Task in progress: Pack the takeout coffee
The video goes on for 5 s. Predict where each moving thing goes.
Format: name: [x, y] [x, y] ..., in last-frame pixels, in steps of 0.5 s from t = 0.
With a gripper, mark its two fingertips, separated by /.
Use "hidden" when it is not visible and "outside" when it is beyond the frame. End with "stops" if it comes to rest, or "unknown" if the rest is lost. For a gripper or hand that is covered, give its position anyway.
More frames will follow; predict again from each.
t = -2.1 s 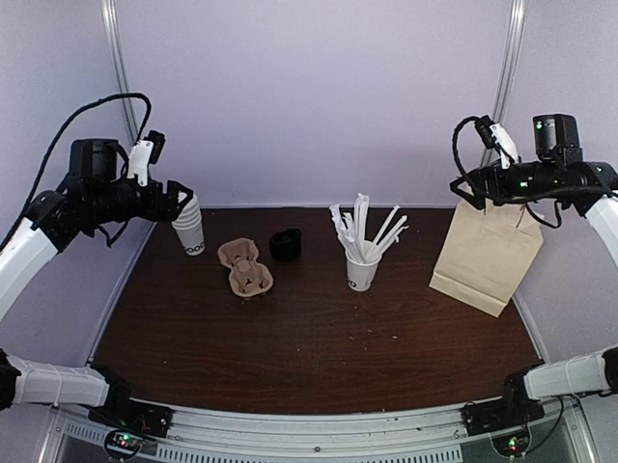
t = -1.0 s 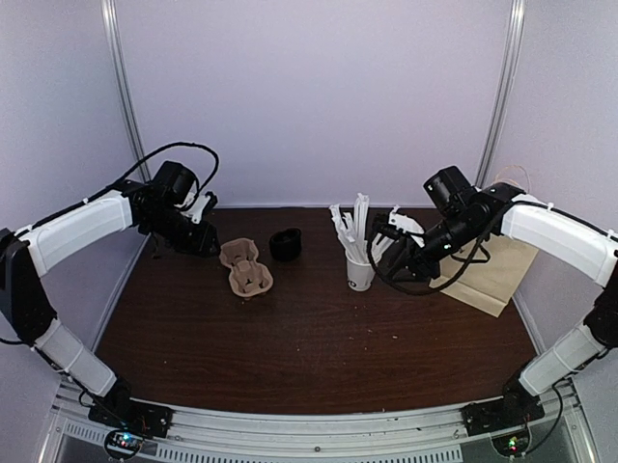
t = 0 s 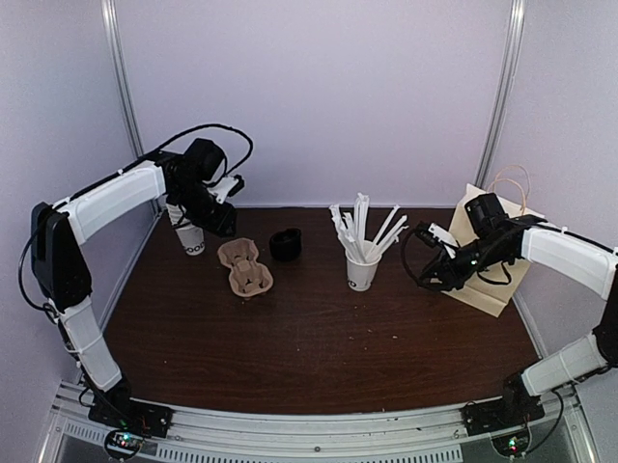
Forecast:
white paper cup: [186, 217] [186, 217] [186, 217] [186, 217] [186, 217] [183, 207] [181, 187] [223, 215] [275, 282] [292, 317] [301, 326]
robot's left gripper: [220, 229]/[234, 235] [184, 180]/[198, 183] [192, 195]/[202, 197] [194, 204]/[204, 206] [192, 205]/[197, 206] [192, 204]/[192, 204] [184, 174]/[184, 174] [236, 194]/[236, 194] [284, 290]/[285, 291] [307, 307]/[307, 307] [312, 320]/[312, 320]

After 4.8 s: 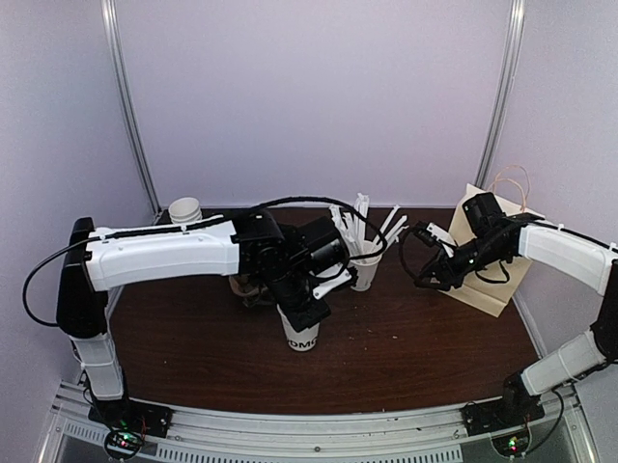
robot's left gripper: [312, 319]/[312, 319] [312, 322]/[314, 323] [303, 306]/[311, 315] [263, 231]/[279, 242] [272, 210]/[286, 216] [284, 229]/[297, 235] [292, 234]/[303, 238] [294, 237]/[302, 240] stops
robot's right gripper: [416, 284]/[421, 275] [416, 283]/[421, 275] [417, 288]/[422, 281] [423, 273]/[428, 263] [424, 272]/[430, 262] [424, 275]/[430, 265] stops

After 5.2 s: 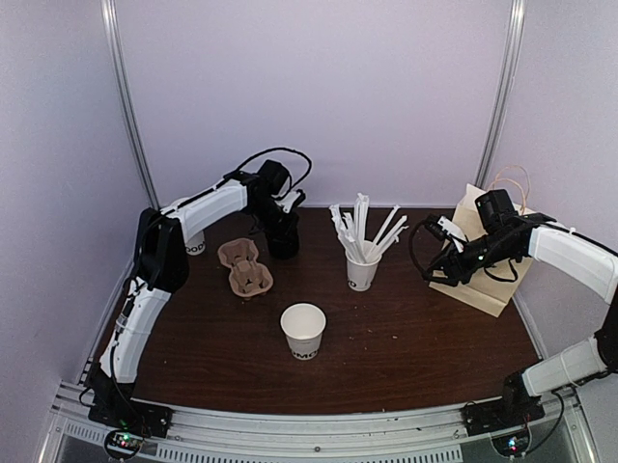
white paper cup: [303, 331] [303, 331] [303, 331] [303, 331] [303, 331] [303, 331] [303, 331] [303, 331] [303, 331] [309, 330] [318, 329]
black plastic lid: [283, 235] [272, 171] [285, 168] [302, 161] [306, 159] [307, 161] [307, 165] [318, 188] [344, 233] [348, 267] [341, 290]
robot's left gripper: [293, 238]/[295, 239] [285, 176]/[287, 176] [293, 166]/[294, 166] [304, 156]/[304, 155] [308, 158]/[307, 157] [308, 156]/[308, 155] [309, 157]/[308, 156] [283, 177]/[286, 174] [246, 312]/[260, 316] [275, 341]/[289, 346] [286, 341]/[299, 346]
robot's right gripper: [424, 277]/[430, 267] [423, 272]/[429, 262] [385, 212]/[389, 199] [330, 185]/[333, 188] [318, 146]/[314, 164] [315, 145]/[310, 162] [314, 151]/[310, 164] [316, 174]/[315, 184] [346, 228]/[348, 221] [349, 277]/[349, 259] [339, 295]/[339, 270]

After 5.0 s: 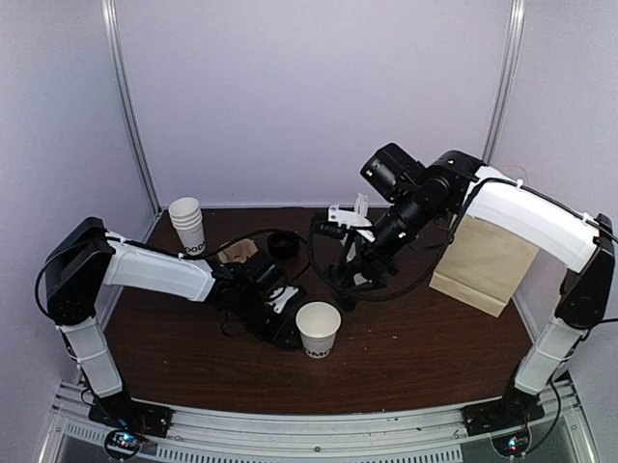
black plastic lid: [343, 289] [328, 302] [351, 317] [400, 333] [414, 338] [414, 338] [414, 338] [412, 332] [397, 291] [372, 233] [360, 227]
robot's left gripper: [287, 342]/[300, 346] [260, 335]/[274, 342] [252, 340]/[267, 347] [248, 335]/[263, 341] [246, 298]/[261, 306] [252, 285]/[267, 294] [251, 285]/[266, 294] [249, 283]/[264, 292] [268, 260]/[284, 273] [318, 239]/[340, 298] [340, 220]/[359, 284]
robot's right gripper: [341, 294]/[340, 269] [321, 312]/[320, 286] [323, 318]/[322, 289] [325, 316]/[323, 286] [409, 340]/[405, 316] [410, 358]/[408, 341] [409, 359]/[408, 346] [413, 354]/[413, 350] [400, 321]/[400, 318] [376, 235]/[373, 232] [367, 232]/[364, 232]

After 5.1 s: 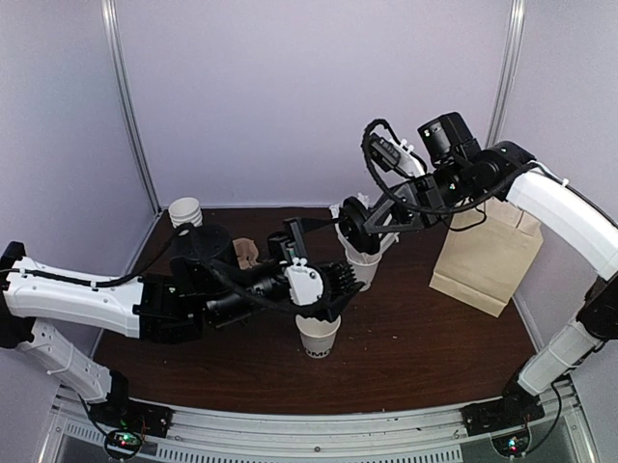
black plastic lid: [356, 226] [356, 230] [358, 227] [359, 227] [353, 229] [331, 249] [318, 283] [316, 305] [319, 311] [318, 316] [318, 316]
robot's left gripper: [342, 218]/[361, 281] [337, 205]/[359, 262] [337, 201]/[358, 253] [345, 204]/[365, 254] [347, 206]/[365, 250] [319, 219]/[331, 260] [307, 265]/[309, 300] [317, 286]/[316, 318] [317, 292]/[315, 322] [317, 303]/[315, 332] [321, 297]/[320, 337]
robot's right gripper: [366, 228]/[363, 229] [363, 231]/[360, 232] [367, 226]/[364, 227] [367, 227]/[364, 228] [368, 224]/[362, 227] [420, 223]/[417, 217] [416, 284]/[417, 271] [414, 296]/[416, 282] stops

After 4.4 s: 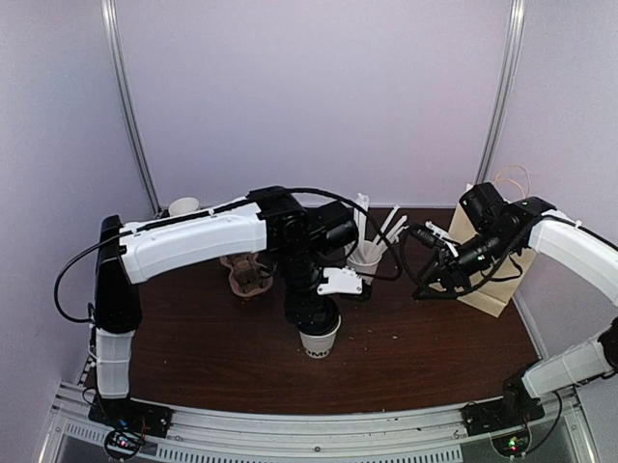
robot's left gripper: [316, 299]/[314, 329] [320, 300]/[319, 332] [323, 295]/[322, 335] [282, 255]/[297, 299] [281, 284]/[306, 291] [292, 298]/[312, 301] [301, 307]/[316, 309] [303, 308]/[318, 311] [303, 309]/[319, 312] [304, 311]/[318, 313] [303, 292]/[322, 302]
robot's right gripper: [414, 297]/[415, 283] [414, 300]/[415, 286] [414, 301]/[415, 287] [400, 307]/[402, 293] [359, 316]/[364, 314] [345, 314]/[350, 315] [340, 319]/[344, 321] [337, 320]/[340, 322] [338, 324]/[340, 325] [336, 326]/[338, 328] [339, 325]/[345, 324]

